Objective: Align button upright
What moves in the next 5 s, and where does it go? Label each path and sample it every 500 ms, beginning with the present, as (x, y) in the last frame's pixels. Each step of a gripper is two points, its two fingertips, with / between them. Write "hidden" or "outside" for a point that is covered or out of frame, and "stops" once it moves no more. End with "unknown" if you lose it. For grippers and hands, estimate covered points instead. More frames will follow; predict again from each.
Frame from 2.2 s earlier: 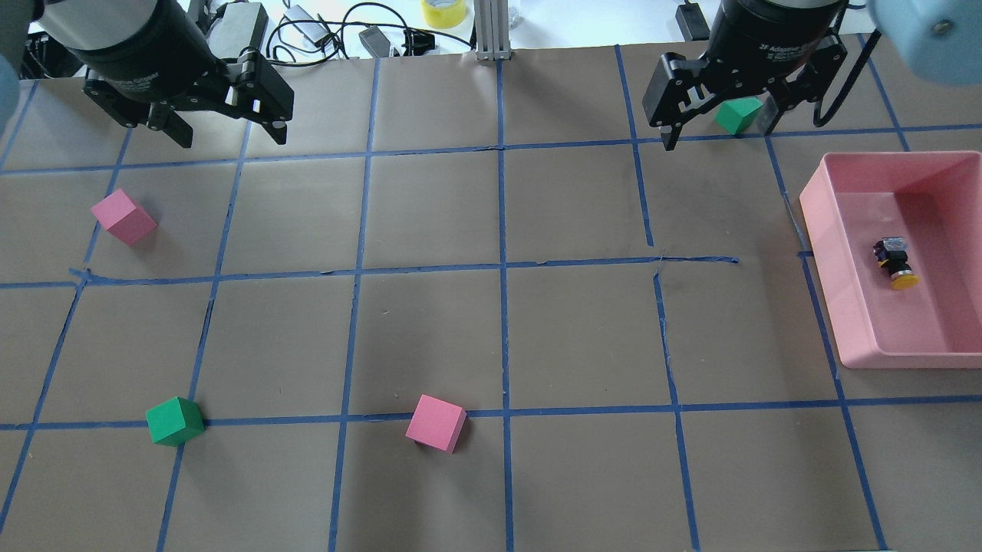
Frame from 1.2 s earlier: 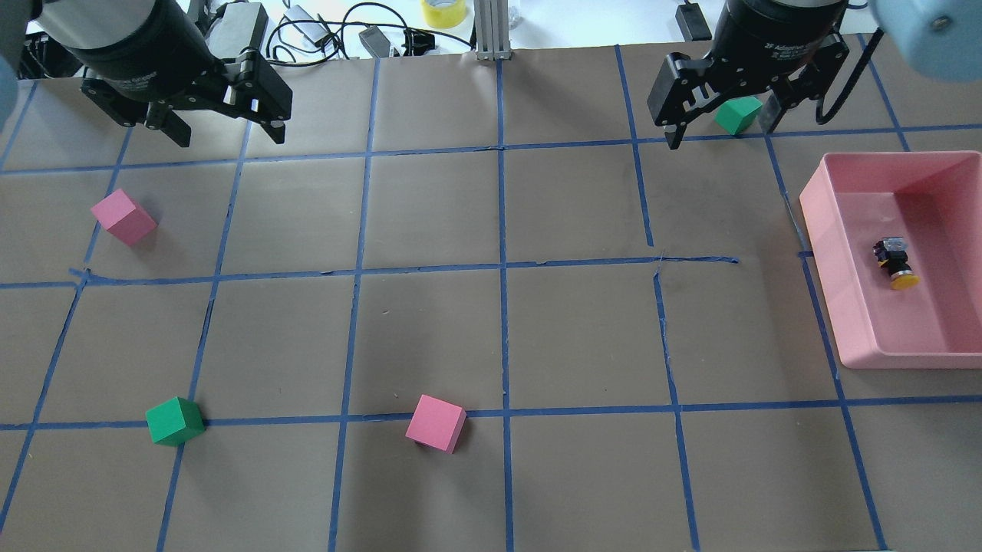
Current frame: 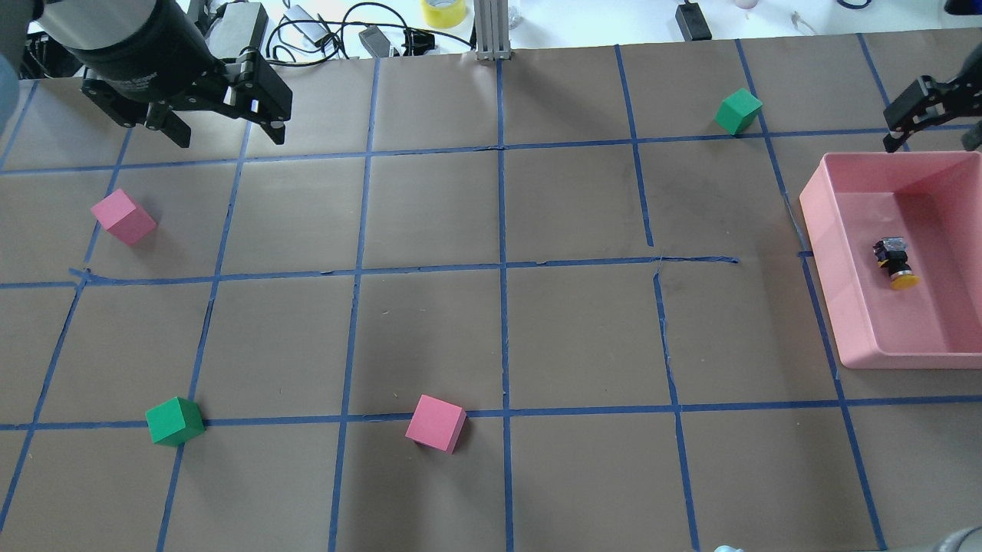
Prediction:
black push button with yellow cap: (896, 262) (896, 262) (896, 262) (896, 262) (896, 262) (896, 262) (896, 262) (897, 261) (902, 254) (926, 223) (815, 177)
robot's right gripper: (893, 146)/(966, 145) (900, 209)/(961, 211) (889, 237)/(948, 240) (881, 247)/(938, 251) (878, 258)/(935, 261) (878, 260)/(936, 263) (882, 262)/(938, 264) (893, 266)/(920, 267) (908, 252)/(928, 253) (925, 204)/(948, 203) (851, 153)/(874, 150)

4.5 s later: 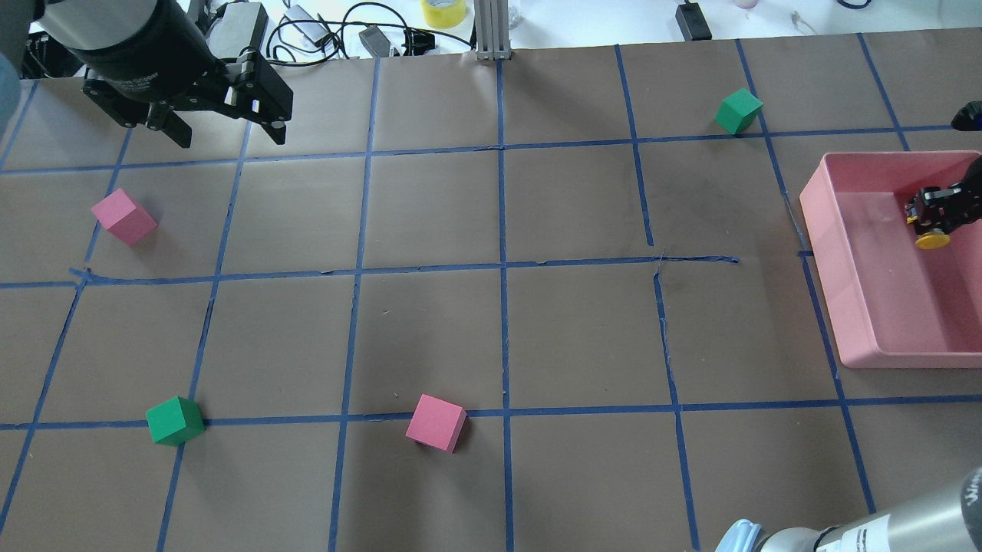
black push button with yellow cap: (927, 222) (814, 177) (680, 159) (559, 196) (508, 230) (493, 246) (493, 252) (493, 258) (493, 263) stops
robot's right gripper: (925, 203)/(948, 202) (849, 153)/(871, 149) (665, 162)/(687, 161) (550, 198)/(571, 198) (493, 239)/(512, 237) (484, 260)/(502, 257) (485, 264)/(503, 261) (486, 266)/(504, 263) (488, 274)/(506, 271) (486, 275)/(509, 272) (470, 261)/(519, 252)

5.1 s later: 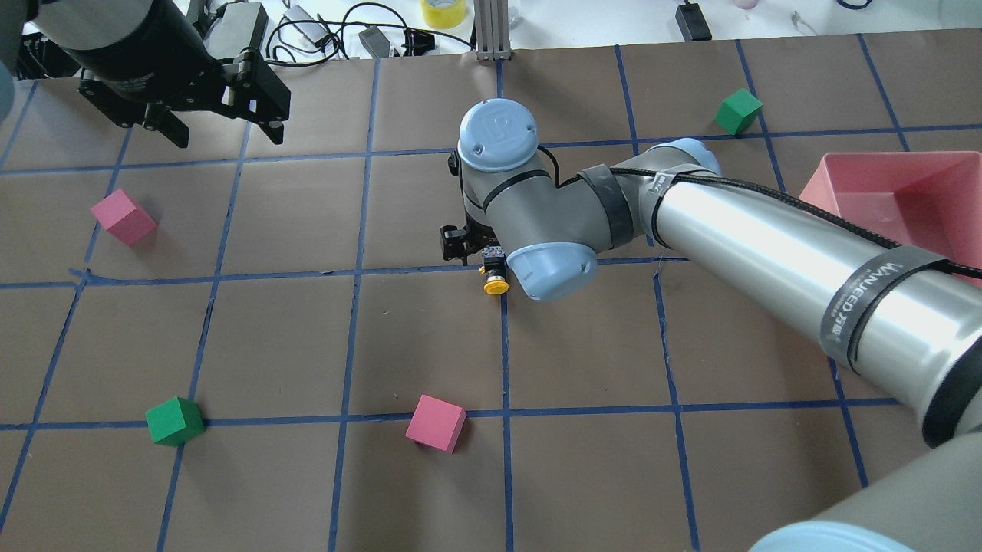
robot's left gripper: (190, 139)/(277, 136) (190, 139)/(277, 136) (189, 139)/(276, 136) (189, 139)/(277, 136) (189, 139)/(277, 136) (189, 139)/(276, 136) (189, 139)/(277, 136) (192, 141)/(279, 137) (222, 149)/(302, 145) (313, 180)/(382, 179) (379, 239)/(440, 238)
robot's right gripper: (470, 257)/(520, 247) (510, 215)/(573, 206) (594, 183)/(667, 175) (626, 181)/(703, 168) (639, 176)/(717, 164) (644, 177)/(722, 165) (645, 173)/(723, 162) (652, 170)/(731, 160) (655, 170)/(733, 161) stops

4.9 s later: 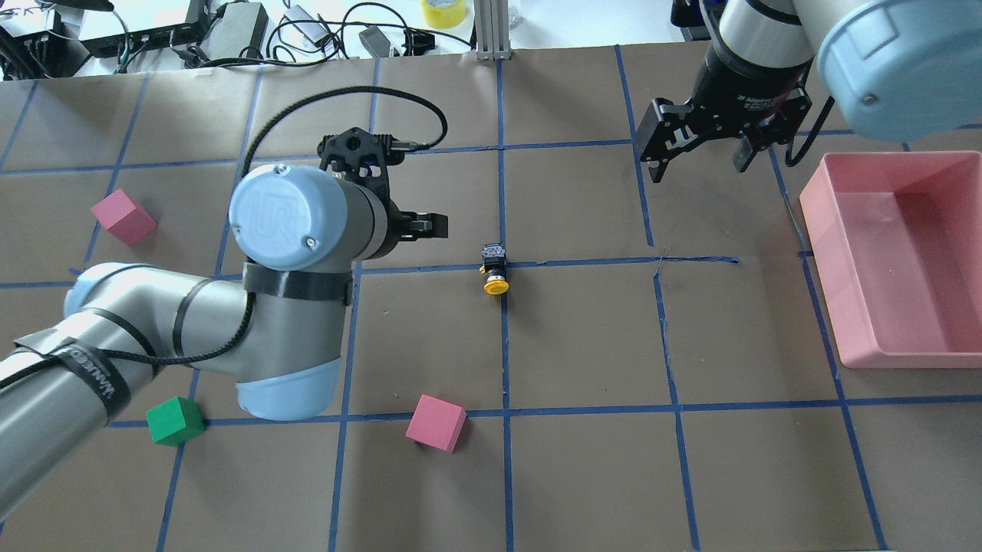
black push button with yellow cap: (494, 268) (494, 268) (494, 268) hidden hidden hidden hidden (483, 241) (491, 244) (500, 247) (502, 250)
robot's left gripper: (372, 232)/(433, 231) (424, 260)/(478, 261) (450, 265)/(501, 266) (465, 276)/(511, 277) (472, 279)/(510, 280) (480, 265)/(500, 266) (462, 242)/(483, 242) (463, 249)/(485, 241) (500, 257)/(515, 240) stops

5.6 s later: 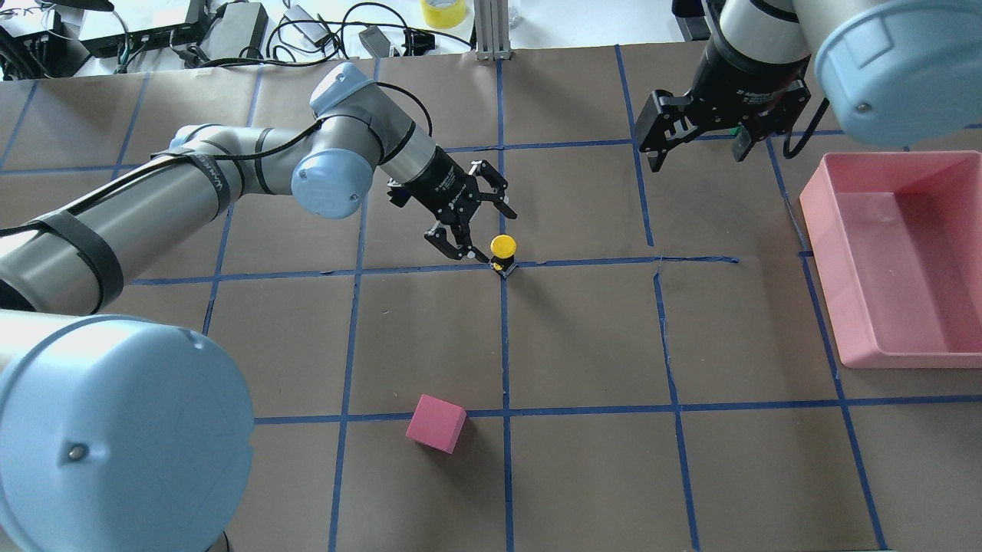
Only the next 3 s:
robot's left gripper: (489, 259)/(511, 222) (445, 207)/(488, 158) (310, 184)/(388, 155) (255, 162)/(342, 159) (239, 130)/(320, 134) (235, 146)/(317, 147) (229, 179)/(313, 180)

